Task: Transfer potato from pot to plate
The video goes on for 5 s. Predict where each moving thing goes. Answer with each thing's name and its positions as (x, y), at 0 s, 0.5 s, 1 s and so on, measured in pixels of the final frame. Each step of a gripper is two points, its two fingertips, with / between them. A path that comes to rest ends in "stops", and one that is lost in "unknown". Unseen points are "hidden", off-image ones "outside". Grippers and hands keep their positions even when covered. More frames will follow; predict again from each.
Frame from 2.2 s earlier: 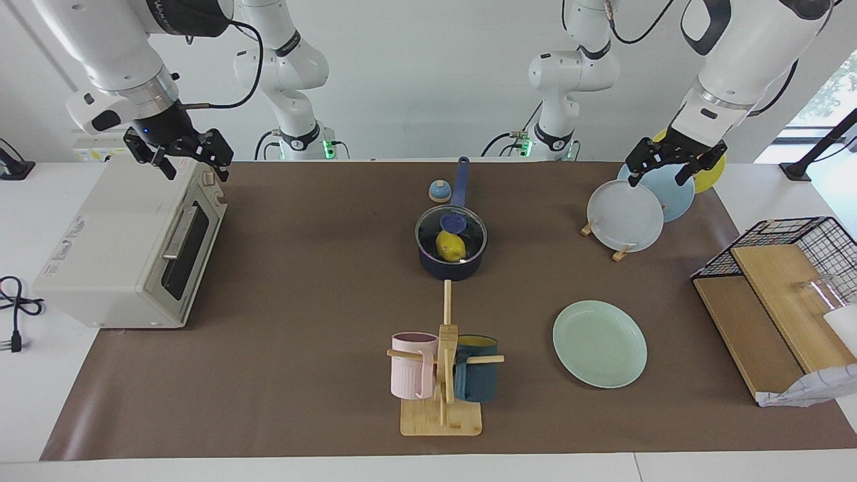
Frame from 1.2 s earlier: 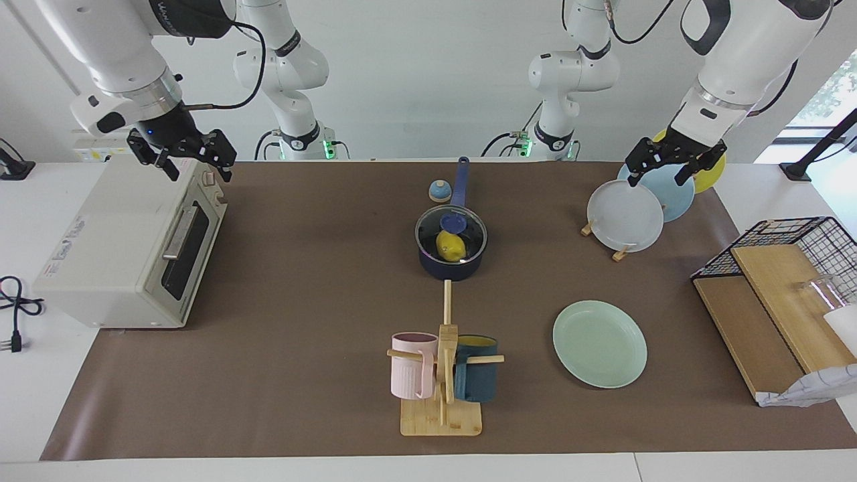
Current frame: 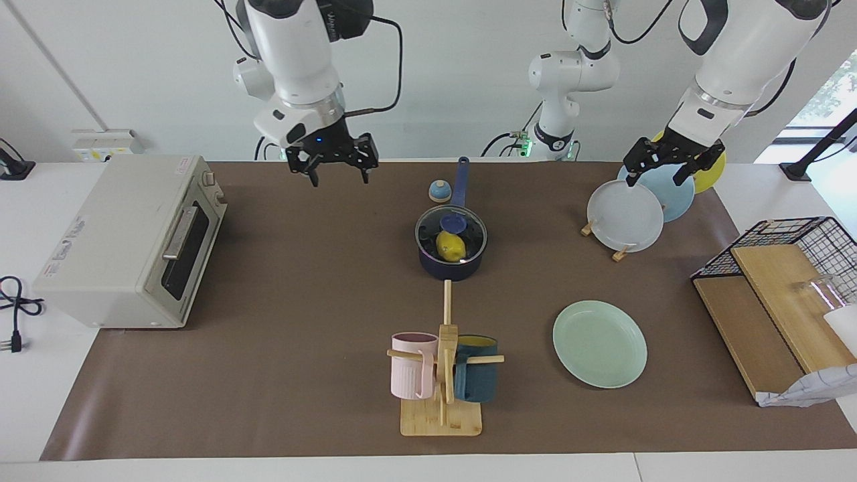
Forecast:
robot's right gripper: (324, 184)/(369, 181) (422, 197)/(464, 196) (438, 212)/(477, 210) (441, 222)/(478, 220) (442, 224)/(478, 222) (438, 227)/(473, 225) (439, 228)/(471, 226) (432, 231)/(469, 230) (434, 231)/(470, 229) stops

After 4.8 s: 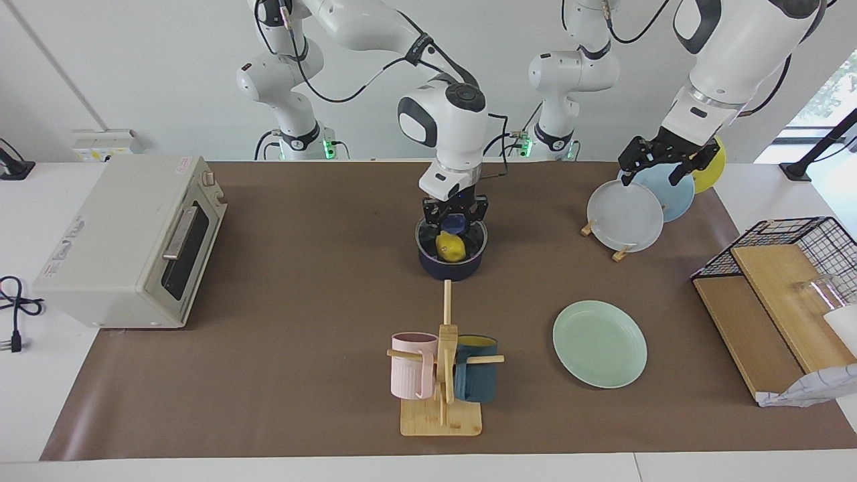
glass lid with blue knob: (451, 233) (431, 239) (382, 255) (333, 271) (296, 281) stops
yellow potato: (451, 245) (451, 245) (451, 245) (451, 245) (451, 245) (451, 245) (451, 245) (452, 246) (453, 246) (468, 238) (523, 243)
robot's left gripper: (629, 182)/(673, 181) (629, 182)/(673, 181) (574, 191)/(616, 185) (489, 197)/(526, 189) (439, 235)/(471, 224) (436, 237)/(467, 224) (441, 243)/(470, 230) (440, 250)/(468, 236) (443, 249)/(461, 241) (444, 246)/(461, 238) (519, 232)/(540, 223)
robot's right gripper: (440, 233)/(465, 232) (419, 236)/(446, 234) (335, 261)/(364, 257) (292, 282)/(320, 277) (282, 280)/(308, 275) (280, 279)/(312, 273) (263, 259)/(304, 253) (226, 207)/(274, 203) (213, 186)/(260, 182) (200, 187)/(247, 186) (196, 186)/(244, 184)

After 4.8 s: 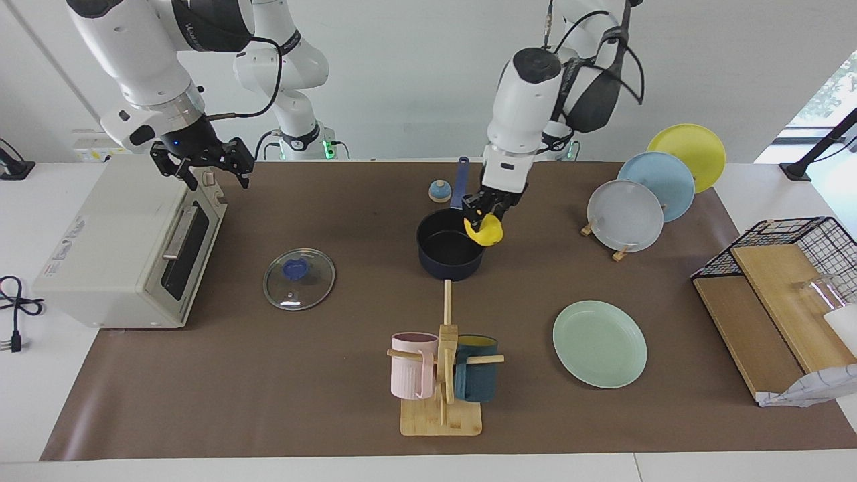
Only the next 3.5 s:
yellow potato: (483, 229) (595, 268) (611, 329) (609, 336) (605, 339) stops
robot's left gripper: (477, 230)/(496, 221) (592, 266)/(614, 259) (605, 327)/(627, 323) (603, 334)/(625, 331) (595, 337)/(625, 333) (635, 273)/(676, 267) (642, 178)/(684, 172) (632, 175)/(674, 170)

